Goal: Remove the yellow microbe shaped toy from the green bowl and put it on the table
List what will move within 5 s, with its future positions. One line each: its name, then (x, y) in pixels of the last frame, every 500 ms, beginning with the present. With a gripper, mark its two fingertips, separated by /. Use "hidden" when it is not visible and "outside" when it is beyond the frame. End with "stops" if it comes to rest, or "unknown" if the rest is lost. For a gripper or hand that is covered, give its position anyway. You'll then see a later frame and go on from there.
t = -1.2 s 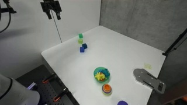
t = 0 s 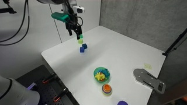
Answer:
gripper: (78, 39)/(71, 35) (88, 56)/(82, 51) (94, 69)/(87, 63) (97, 76)/(91, 70) (100, 76)/(94, 71) (97, 75)/(94, 73) (97, 74)/(97, 74) (99, 74)/(96, 71) (100, 73)/(97, 71) (100, 74)/(97, 72) (101, 74)/(94, 71)

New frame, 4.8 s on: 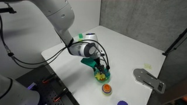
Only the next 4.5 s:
yellow microbe toy: (100, 76) (100, 76) (101, 76) (101, 75) (100, 71) (90, 65) (86, 68) (82, 72) (80, 74) (80, 74)
gripper: (101, 74)/(95, 71) (101, 75)/(95, 72) (100, 75)/(98, 74) (99, 74)/(98, 74) (99, 69)/(98, 69) (90, 64)/(89, 63) (82, 66)/(81, 66) (79, 72)/(78, 71) (80, 72)/(77, 71) (83, 66)/(77, 63)

